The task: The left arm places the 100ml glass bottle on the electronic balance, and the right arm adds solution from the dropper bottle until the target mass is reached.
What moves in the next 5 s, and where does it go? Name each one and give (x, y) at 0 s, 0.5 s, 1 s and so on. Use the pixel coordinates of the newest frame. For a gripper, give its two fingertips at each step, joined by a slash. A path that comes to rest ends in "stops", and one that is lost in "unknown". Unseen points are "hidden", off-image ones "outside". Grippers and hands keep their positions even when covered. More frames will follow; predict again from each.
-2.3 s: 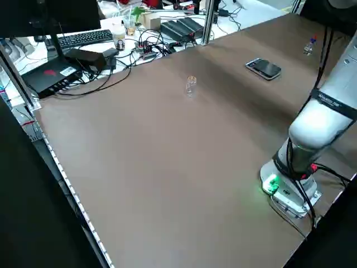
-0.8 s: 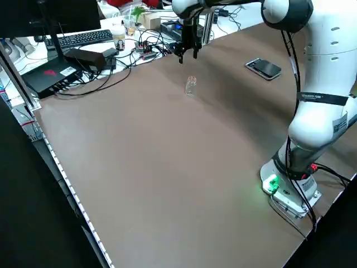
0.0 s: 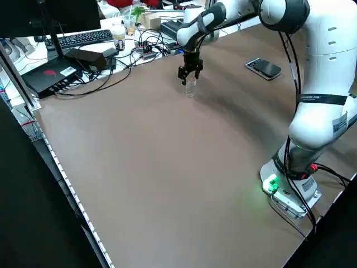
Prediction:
clear glass bottle: (191, 87) (191, 86) (190, 85) (191, 84) (207, 69) (230, 60) (246, 58) (258, 57) (262, 59) (265, 61) (267, 62)
left gripper: (184, 85)/(197, 79) (185, 84)/(196, 79) (187, 83)/(195, 79) (189, 81)/(196, 78) (205, 66)/(212, 63) (229, 57)/(235, 55) (245, 54)/(251, 52) (258, 54)/(264, 51) (263, 55)/(268, 52) (265, 56)/(271, 54) (267, 57)/(274, 54)

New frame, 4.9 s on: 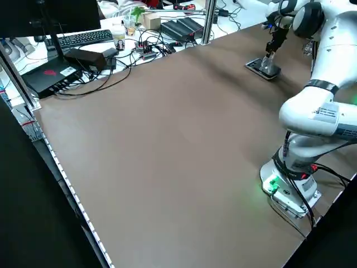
left gripper: (268, 57)/(273, 55) (265, 54)/(275, 49) (254, 38)/(265, 32) (241, 19)/(252, 12) outside outside outside outside outside outside outside

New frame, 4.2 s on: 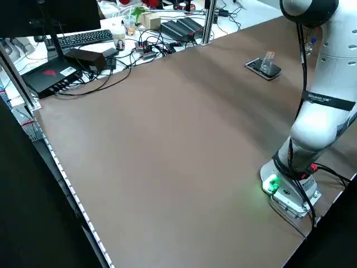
dropper with red bulb: (312, 43) (312, 43) (312, 43) (312, 42) (318, 34) (321, 29) hidden hidden hidden hidden (298, 18)
right gripper: (312, 33)/(320, 38) (313, 34)/(319, 38) (313, 35)/(318, 38) (314, 35)/(317, 37) (321, 26)/(324, 28) (323, 19)/(326, 20) (321, 13)/(324, 14) (318, 9)/(321, 10) (313, 8)/(315, 10) (307, 8)/(310, 9) (301, 9)/(304, 11)

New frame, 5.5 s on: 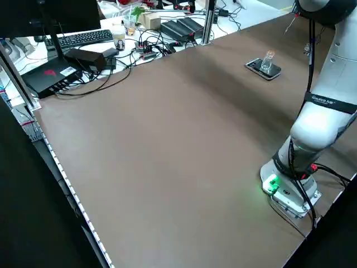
dropper with red bulb: (292, 22) (287, 27) (282, 32) (278, 37) (276, 40) (276, 42) (276, 42) (276, 42) (276, 42) (276, 42) (285, 34)
right gripper: (295, 13)/(298, 15) (289, 19)/(292, 21) (284, 25)/(287, 26) (279, 29)/(283, 31) (278, 32)/(281, 34) (277, 34)/(281, 36) (277, 35)/(280, 37) (277, 35)/(280, 37) (278, 35)/(280, 36) (277, 35)/(281, 36) (287, 26)/(290, 28)

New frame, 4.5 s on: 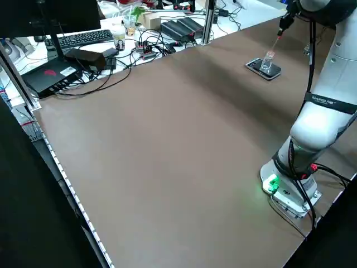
dropper with red bulb: (276, 42) (286, 33) (296, 24) (305, 18) (310, 20) (315, 21) (319, 23) (319, 24) (319, 27) (319, 29) (318, 33)
right gripper: (277, 35)/(281, 36) (288, 25)/(291, 27) (298, 16)/(301, 18) (308, 9)/(311, 11) (313, 11)/(316, 13) (318, 13)/(321, 15) (322, 15)/(325, 17) (322, 16)/(325, 18) (322, 19)/(325, 20) (322, 21)/(325, 23) (320, 25)/(323, 26)

